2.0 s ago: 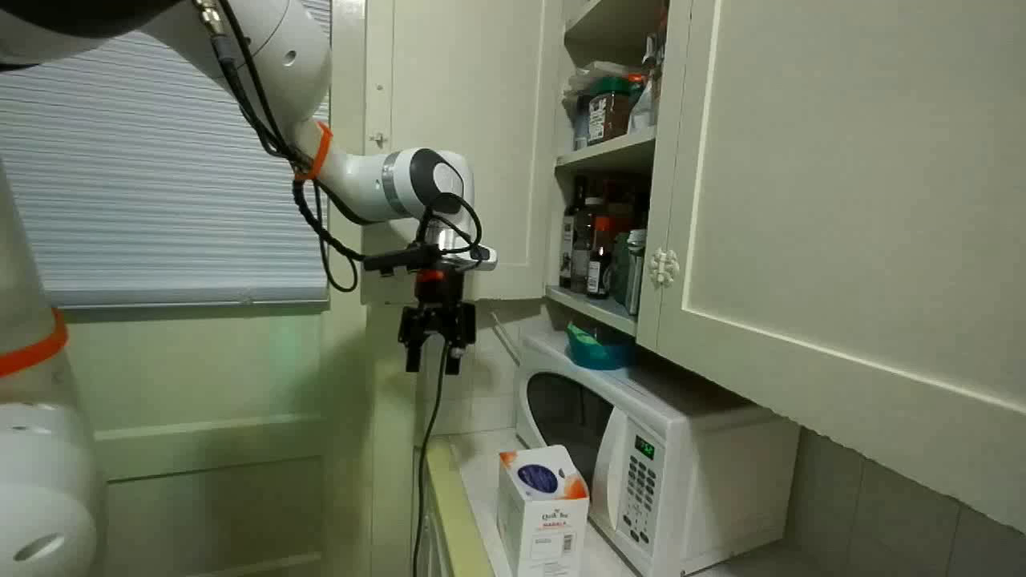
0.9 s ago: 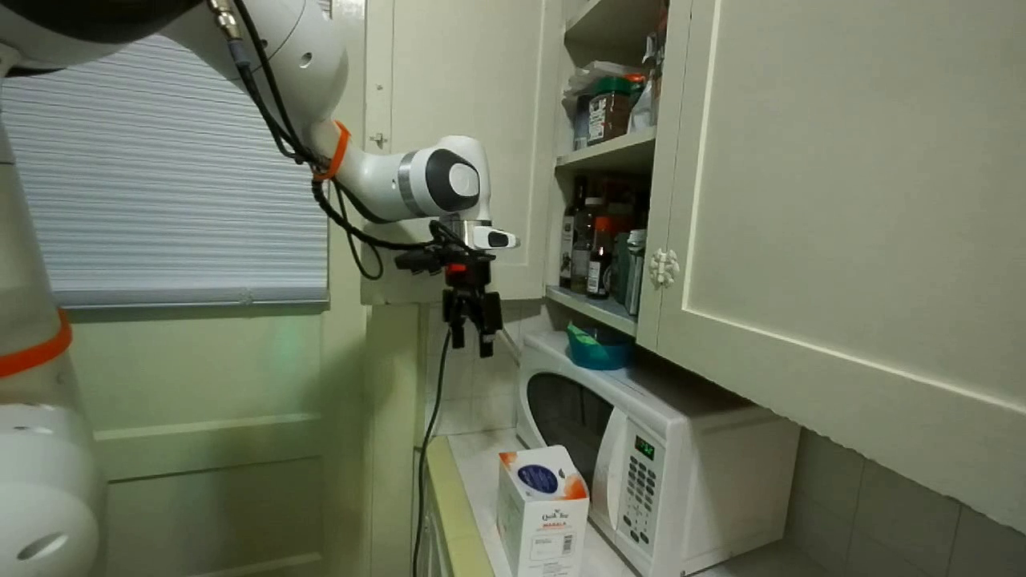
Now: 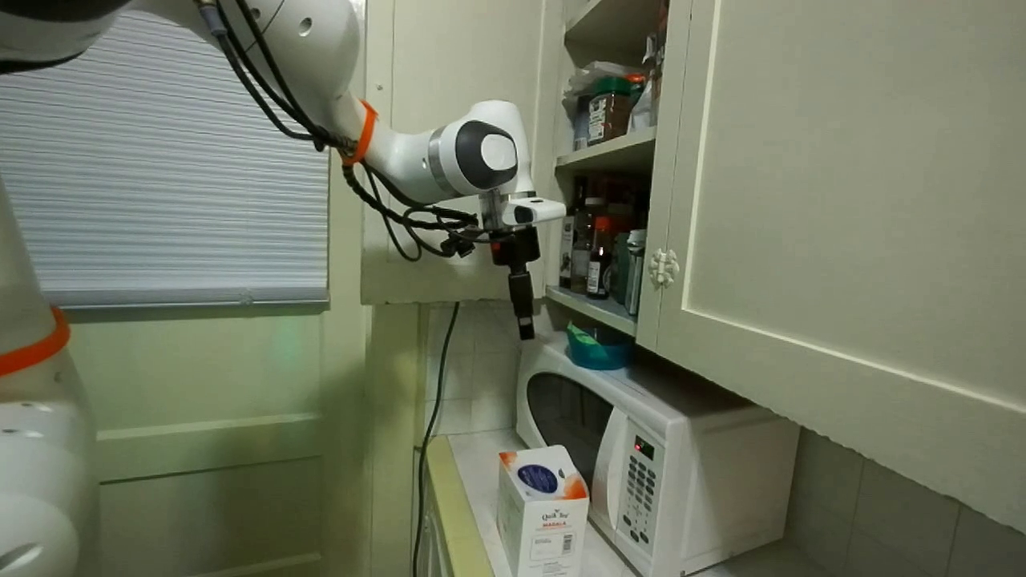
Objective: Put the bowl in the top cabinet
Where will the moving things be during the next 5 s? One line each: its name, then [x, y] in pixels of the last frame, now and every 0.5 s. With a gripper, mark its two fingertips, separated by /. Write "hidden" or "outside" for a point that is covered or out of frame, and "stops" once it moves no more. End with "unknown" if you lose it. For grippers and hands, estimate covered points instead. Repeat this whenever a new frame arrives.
gripper: [529, 339]/[527, 324] [534, 346]/[546, 329] [552, 349]/[580, 331] [561, 358]/[602, 340] [574, 365]/[604, 350] [580, 350]/[586, 346] [578, 324]/[591, 315] [551, 324]/[584, 301] [549, 334]/[584, 310] [561, 365]/[594, 344] [577, 368]/[589, 360]

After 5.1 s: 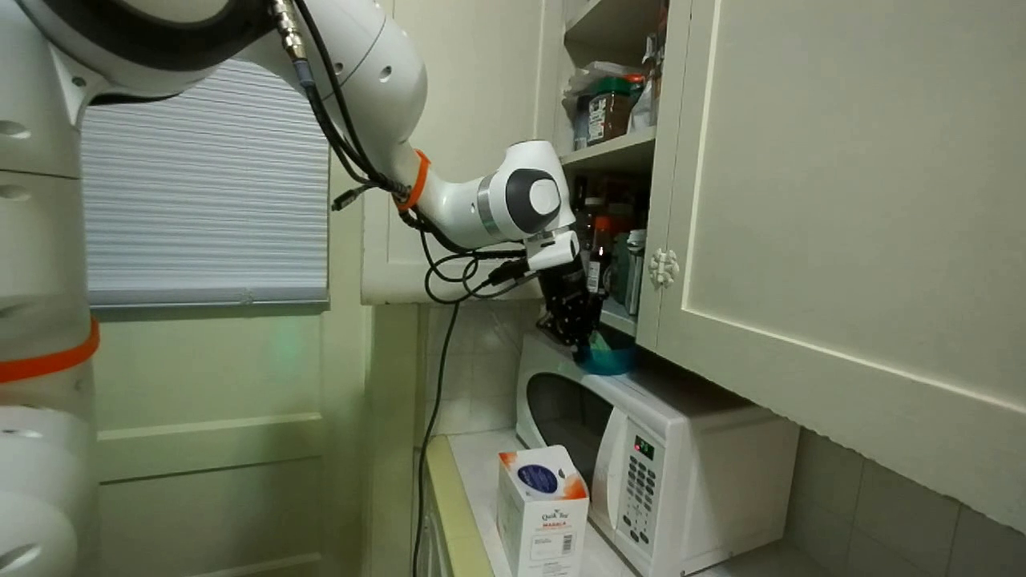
teal bowl: [604, 354] [574, 342] [527, 311] [534, 296] [538, 283] [543, 278] [554, 281] [564, 284] [568, 287] [571, 287] [579, 287]
gripper: [581, 362]/[588, 358] [555, 348]/[556, 347] [508, 292]/[509, 291] [520, 299]/[521, 299] [527, 290]/[528, 289] [526, 282]/[527, 281] [539, 286]/[540, 286] [553, 287]/[554, 286] [554, 290]/[555, 290] [556, 289]/[557, 288] [564, 289]/[565, 288]

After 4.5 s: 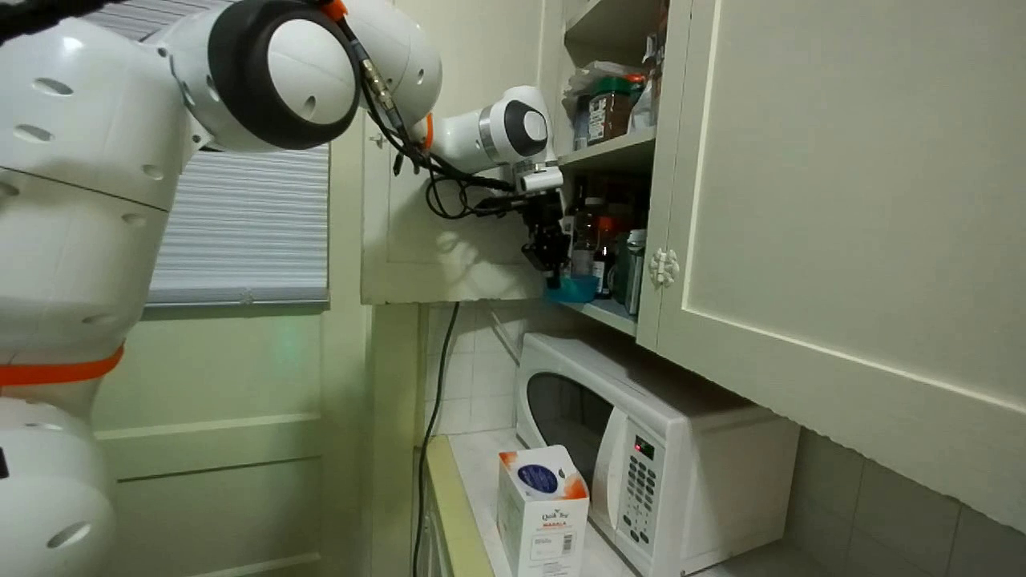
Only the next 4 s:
teal bowl: [571, 287] [580, 287] [588, 287] stops
gripper: [556, 289]/[557, 288] [565, 289]/[566, 289] [572, 289]/[573, 289] [576, 290]/[577, 289] [581, 290]/[582, 289] [582, 293]/[587, 291] [571, 291]/[592, 283] [561, 274]/[587, 264] [550, 259]/[576, 249]

